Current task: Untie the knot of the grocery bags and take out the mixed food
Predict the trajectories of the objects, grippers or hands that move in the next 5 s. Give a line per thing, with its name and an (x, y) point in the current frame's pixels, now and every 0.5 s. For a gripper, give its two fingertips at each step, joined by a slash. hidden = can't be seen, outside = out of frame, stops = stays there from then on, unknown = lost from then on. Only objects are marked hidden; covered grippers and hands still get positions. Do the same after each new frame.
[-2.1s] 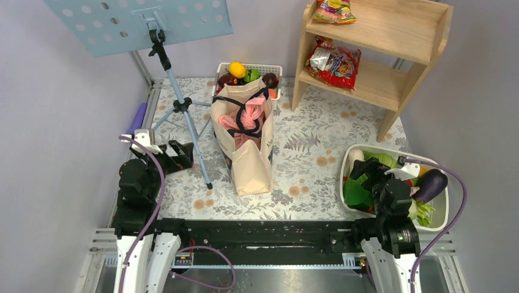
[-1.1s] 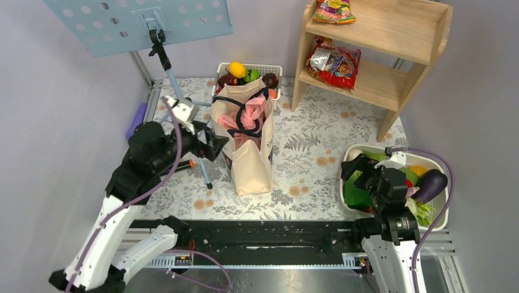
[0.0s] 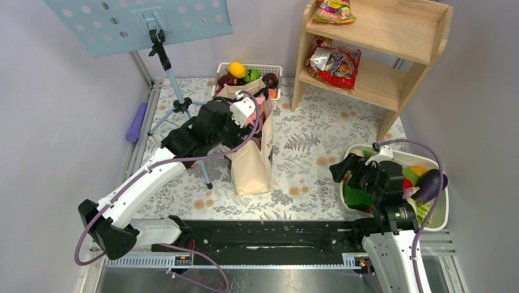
beige canvas tote bag: (244, 136) (242, 136) (242, 136) (244, 137) (239, 140) (233, 143) (231, 144) (234, 146) (239, 148) (241, 149) (243, 150)
pink plastic grocery bag: (245, 126) (244, 126) (244, 127) (244, 126) (239, 129) (233, 132) (231, 135) (235, 137) (242, 139) stops
robot's left gripper: (228, 122)/(243, 135) (223, 124)/(238, 137) (228, 130)/(230, 131) (220, 129)/(223, 130) (213, 128)/(215, 128) (205, 127)/(207, 127) (193, 133)/(196, 132) (168, 143)/(184, 138) (187, 119)/(214, 120) (193, 126)/(220, 130) (206, 136)/(206, 136)
robot's right gripper: (331, 167)/(350, 171) (330, 166)/(350, 171) (325, 158)/(341, 161) (283, 130)/(298, 123) (254, 135)/(269, 118) (244, 150)/(257, 129) (244, 156)/(255, 139) (252, 152)/(252, 151) (251, 146)/(251, 146) (255, 142)/(255, 142) (277, 138)/(279, 138)

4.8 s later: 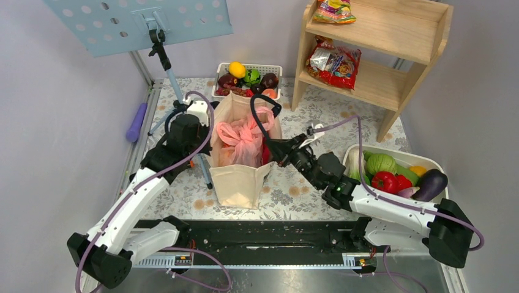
beige canvas tote bag: (242, 150) (244, 151) (243, 151) (243, 151) (243, 151) (243, 151) (243, 151) (243, 150) (245, 146) (255, 124) (247, 118)
pink plastic grocery bag: (243, 139) (244, 138) (244, 139) (245, 139) (245, 140) (245, 141) (248, 136) (251, 131) (270, 113) (323, 133) (339, 147)
robot's left gripper: (208, 134)/(210, 135) (205, 137)/(205, 137) (208, 139)/(208, 139) (215, 140)/(215, 140) (217, 141)/(217, 141) (217, 141)/(217, 141) (218, 141)/(218, 141) (218, 141)/(218, 141) (227, 122)/(227, 122) (235, 87)/(235, 87) (221, 74)/(243, 78)
robot's right gripper: (267, 139)/(267, 139) (297, 133)/(304, 134) (314, 146)/(334, 151) (281, 131)/(307, 127) (238, 133)/(263, 123) (234, 141)/(257, 133) (240, 155)/(258, 150) (250, 143)/(250, 143) (273, 102)/(273, 102) (318, 117)/(318, 117) (334, 133)/(334, 133)

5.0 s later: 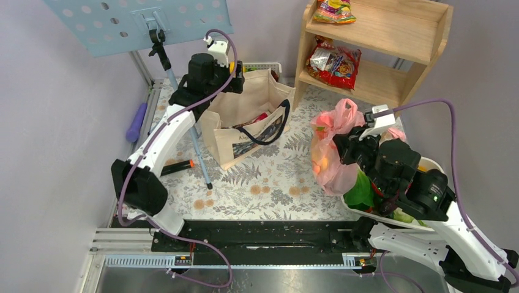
pink plastic grocery bag: (340, 148) (338, 154) (331, 161) (307, 168) (291, 174) (290, 176) (289, 176) (287, 178) (274, 178) (262, 177) (260, 181)
robot's left gripper: (221, 74)/(244, 79) (246, 106)/(264, 119) (254, 127)/(255, 128) (239, 104)/(240, 104) (220, 100)/(244, 108) (233, 151)/(251, 160) (232, 169)/(251, 174) (227, 169)/(246, 175) (220, 170)/(240, 177) (221, 165)/(241, 174) (227, 176)/(246, 185)
robot's right gripper: (334, 134)/(334, 134) (331, 139)/(331, 139) (329, 148)/(329, 148) (295, 159)/(295, 159) (277, 164)/(298, 155) (288, 166)/(309, 161) (290, 162)/(311, 168) (279, 154)/(296, 159) (265, 156)/(265, 156) (253, 166)/(253, 166) (252, 178)/(267, 167)

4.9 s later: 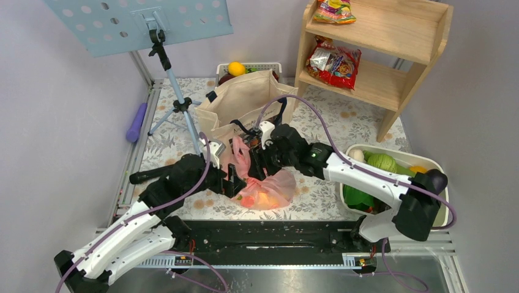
robot's left gripper: (227, 174)/(246, 183) (230, 174)/(247, 182) (235, 174)/(247, 183) (239, 178)/(243, 182) (239, 180)/(239, 180) (236, 177)/(236, 177) (227, 170)/(227, 170) (226, 171)/(226, 171) (226, 170)/(226, 171) (222, 169)/(232, 174) (231, 160)/(251, 170)
robot's right gripper: (249, 174)/(260, 166) (270, 186)/(284, 179) (272, 193)/(287, 186) (267, 195)/(283, 185) (266, 190)/(280, 182) (269, 188)/(269, 188) (280, 185)/(280, 185) (271, 185)/(291, 177) (261, 179)/(283, 172) (275, 175)/(275, 175) (274, 175)/(274, 175)

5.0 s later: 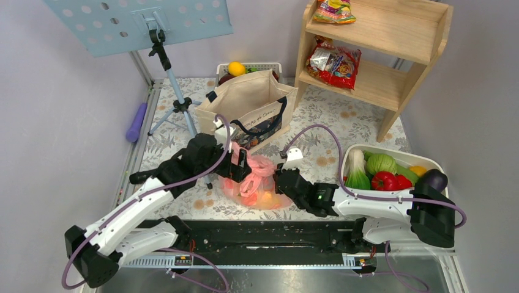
robot's left gripper: (231, 160)/(251, 170) (238, 166)/(246, 170) (236, 164)/(236, 164) (231, 164)/(231, 164) (231, 164)/(232, 164) (231, 164)/(232, 164) (229, 163)/(230, 163) (218, 155)/(227, 159) (232, 135)/(249, 147) (252, 153)/(263, 166) (241, 153)/(241, 153)
robot's right gripper: (274, 175)/(274, 175) (274, 176)/(274, 176) (285, 174)/(285, 174) (287, 177)/(303, 173) (264, 167)/(282, 155) (255, 181)/(268, 170) (276, 172)/(276, 172) (293, 173)/(293, 173) (289, 175)/(289, 175) (289, 176)/(289, 176) (293, 175)/(293, 175)

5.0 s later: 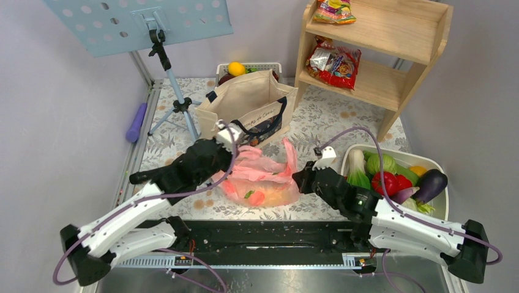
pink plastic grocery bag: (259, 176) (259, 175) (259, 175) (260, 175) (266, 169) (278, 166) (276, 169) stops
robot's left gripper: (239, 151)/(239, 151) (227, 142)/(228, 142) (227, 142)/(227, 142) (227, 143)/(227, 143) (242, 153)/(242, 153) (263, 185)/(264, 187) (238, 160)/(248, 186) (259, 145)/(277, 162) (273, 168)/(273, 168) (215, 165)/(230, 175) (262, 133)/(278, 147)
robot's right gripper: (294, 174)/(294, 174) (299, 175)/(314, 173) (288, 163)/(310, 158) (287, 149)/(293, 148) (294, 123)/(294, 123) (280, 111)/(284, 110) (289, 126)/(312, 124) (284, 152)/(303, 153) (289, 157)/(289, 157) (300, 158)/(300, 158) (300, 161)/(300, 161)

